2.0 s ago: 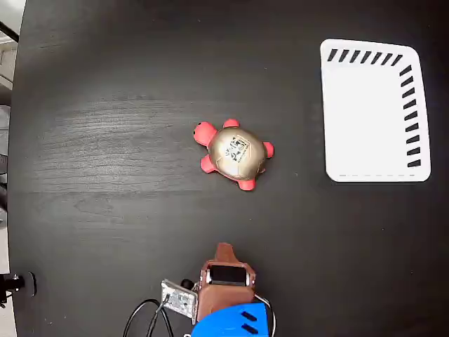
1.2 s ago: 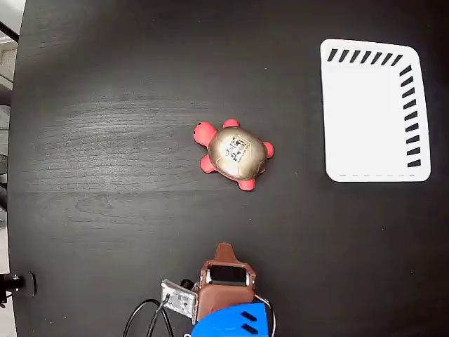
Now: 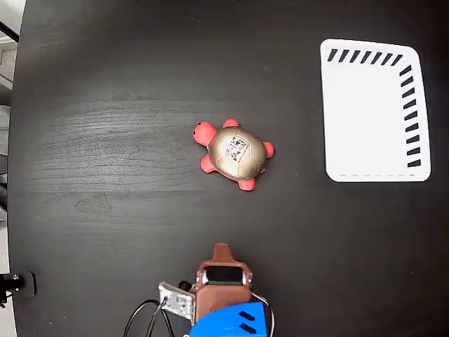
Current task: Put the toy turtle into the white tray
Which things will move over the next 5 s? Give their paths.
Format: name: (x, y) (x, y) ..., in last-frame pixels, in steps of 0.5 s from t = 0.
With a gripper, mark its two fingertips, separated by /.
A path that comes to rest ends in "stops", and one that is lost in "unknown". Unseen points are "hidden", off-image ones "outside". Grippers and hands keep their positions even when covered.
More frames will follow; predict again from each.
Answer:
brown robot gripper: (222, 244)/(222, 248) (220, 244)/(220, 248) (219, 242)/(219, 245) (216, 227)/(216, 232) (222, 205)/(221, 209) (220, 188)/(219, 193) (233, 165)/(228, 181) (245, 139)/(228, 182) (264, 116)/(231, 184) (263, 116)/(229, 184) (259, 115)/(226, 186)

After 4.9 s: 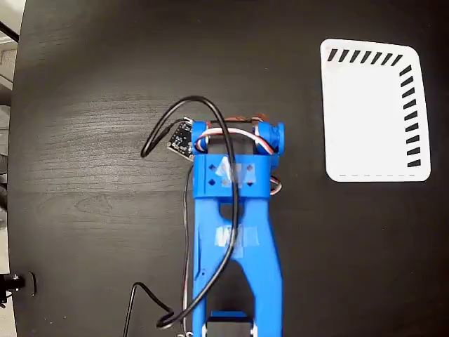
red toy turtle with gold shell: hidden hidden (234, 153) (235, 157) (239, 164) (264, 153) (300, 138) (333, 129) (367, 120) (379, 117) (374, 117)
brown robot gripper: (261, 114)/(227, 185) (253, 118)/(223, 188) (250, 128)/(224, 192) (249, 136)/(227, 191) (253, 143)/(233, 194) (279, 134)/(256, 183) (315, 121)/(289, 167) (350, 114)/(321, 156) (385, 107)/(353, 145) (399, 103)/(365, 140) (408, 96)/(364, 141)

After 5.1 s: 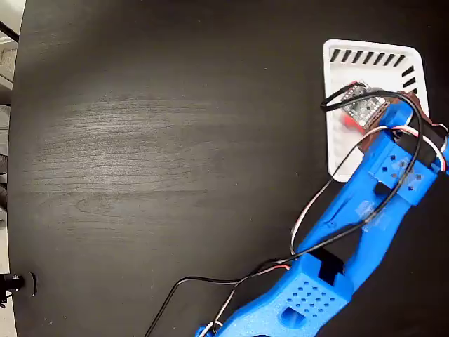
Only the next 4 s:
brown robot gripper: (411, 94)/(363, 142) (410, 97)/(359, 141) (322, 125)/(297, 153) (249, 167)/(243, 178) (226, 211)/(226, 216) (223, 235)/(223, 239) (221, 243)/(221, 246) stops

